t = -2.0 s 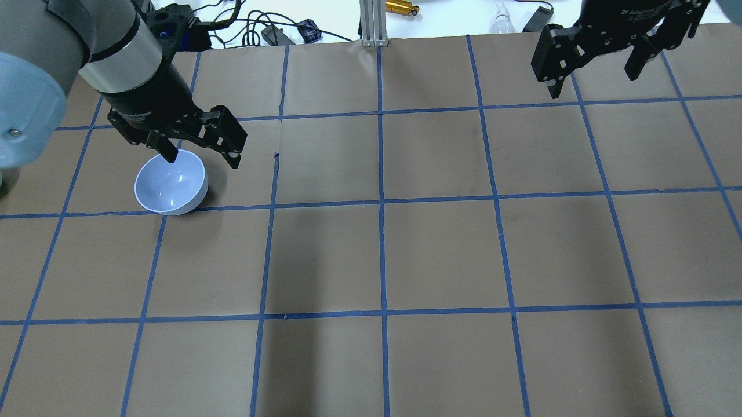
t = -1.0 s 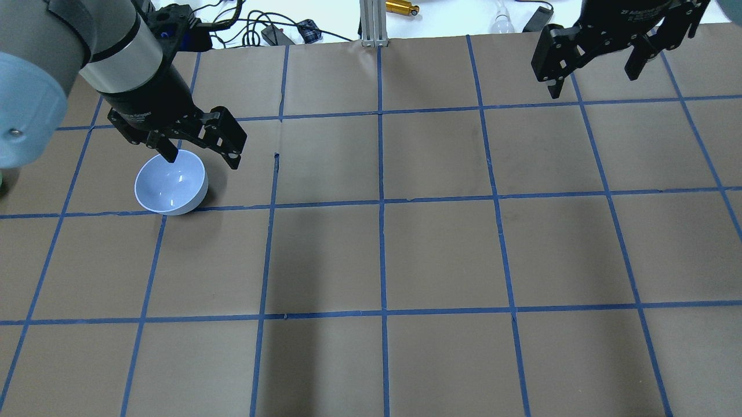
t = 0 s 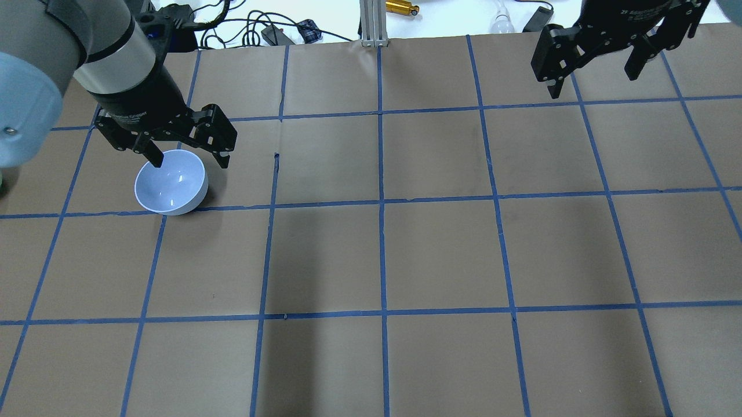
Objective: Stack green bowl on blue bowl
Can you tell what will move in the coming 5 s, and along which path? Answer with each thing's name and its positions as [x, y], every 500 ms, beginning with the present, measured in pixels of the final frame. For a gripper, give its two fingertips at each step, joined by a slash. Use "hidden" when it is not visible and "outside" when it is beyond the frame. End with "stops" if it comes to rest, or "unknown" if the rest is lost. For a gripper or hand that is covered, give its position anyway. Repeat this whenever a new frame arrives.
left gripper: [156, 164]/[224, 166] [153, 165]/[220, 165] [127, 160]/[191, 162] [70, 154]/[125, 164] [21, 159]/[60, 171] outside outside outside outside outside outside

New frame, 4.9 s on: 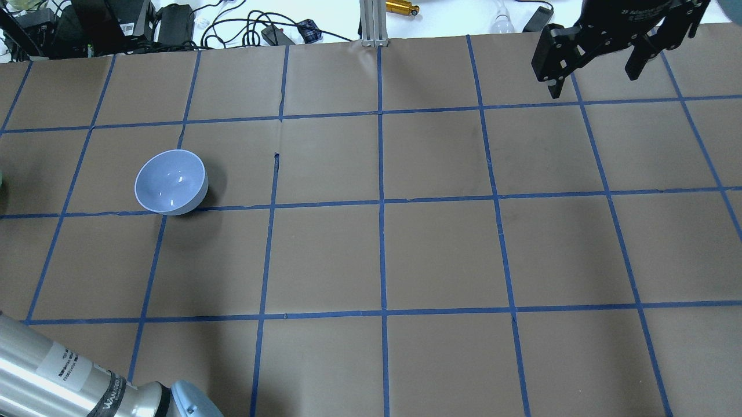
green bowl: [0, 180] [0, 180] [0, 180] [0, 180] [0, 180] hidden hidden hidden hidden [18, 113] [59, 109]
left gripper: outside outside outside outside outside outside outside outside outside [16, 134]/[24, 141] [68, 127]/[79, 135]

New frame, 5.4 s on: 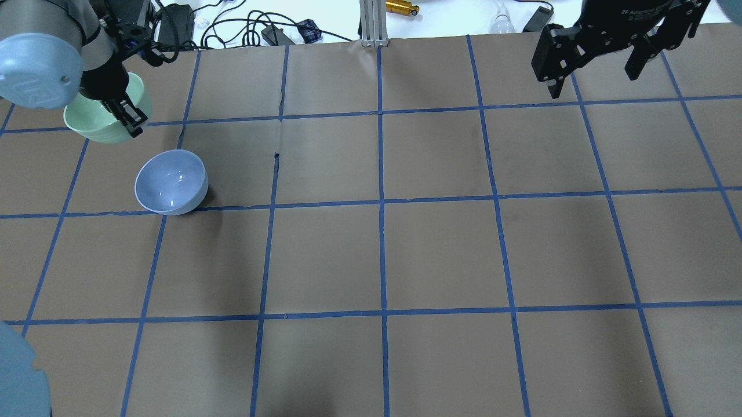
green bowl: [107, 109] [133, 140] [150, 158] [158, 168] [167, 177] stops
left gripper: [129, 125]/[138, 134] [158, 157]/[167, 162] [175, 177]/[184, 179] [180, 187]/[190, 188] [184, 193]/[193, 194] [184, 179]/[208, 183] [184, 162]/[226, 169] [180, 147]/[237, 157] [169, 144]/[231, 151] [165, 151]/[227, 158] [165, 151]/[227, 158]

